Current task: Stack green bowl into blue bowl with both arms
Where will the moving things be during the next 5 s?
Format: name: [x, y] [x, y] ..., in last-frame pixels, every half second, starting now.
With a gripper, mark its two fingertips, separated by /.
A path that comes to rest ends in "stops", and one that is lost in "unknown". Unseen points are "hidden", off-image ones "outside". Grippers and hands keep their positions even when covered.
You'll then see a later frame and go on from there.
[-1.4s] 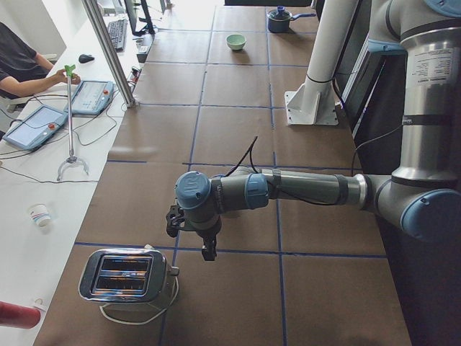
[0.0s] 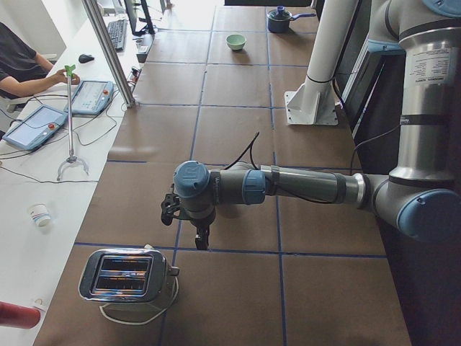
blue bowl: hidden hidden hidden hidden hidden hidden [214, 135] [224, 108] [230, 94] [231, 98] [231, 101]
left gripper: [201, 249]/[203, 247] [208, 239]/[210, 236] [215, 228]/[217, 225] [221, 218]/[222, 215] [223, 212]/[224, 209] [218, 182]/[219, 181] [217, 149]/[219, 148] [228, 119]/[230, 118] [234, 103]/[236, 103] [234, 107]/[236, 106] [231, 110]/[236, 109]

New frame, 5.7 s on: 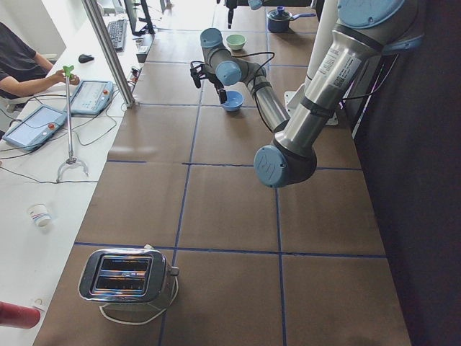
green bowl: [236, 42] [236, 42] [235, 42] [232, 43] [228, 51] [224, 59] [224, 71] [230, 89] [231, 95] stops
left gripper: [222, 103]/[225, 102] [221, 104]/[225, 102] [220, 105]/[224, 103] [220, 108]/[223, 107] [216, 125]/[219, 124] [212, 142]/[214, 141] [209, 155]/[211, 153] [208, 161]/[211, 159] [206, 172]/[208, 170] [203, 186]/[205, 184] [202, 204]/[204, 202]
right gripper: [229, 29]/[230, 27] [232, 35]/[232, 33] [233, 39]/[234, 37] [233, 40]/[233, 38] [229, 48]/[229, 46] [225, 56]/[226, 54] [225, 67]/[225, 65] [230, 82]/[230, 81] [227, 76]/[228, 74] [221, 61]/[222, 59] [217, 44]/[218, 42]

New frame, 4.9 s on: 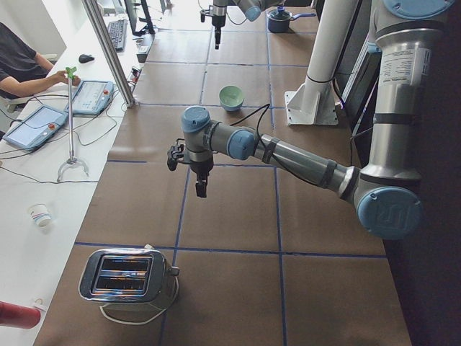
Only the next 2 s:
left gripper: [200, 197]/[202, 195] [209, 231]/[211, 229] [216, 250]/[218, 247] [223, 258]/[224, 255] [229, 265]/[230, 262]
right gripper: [217, 50]/[218, 48] [217, 23]/[218, 22] outside outside outside

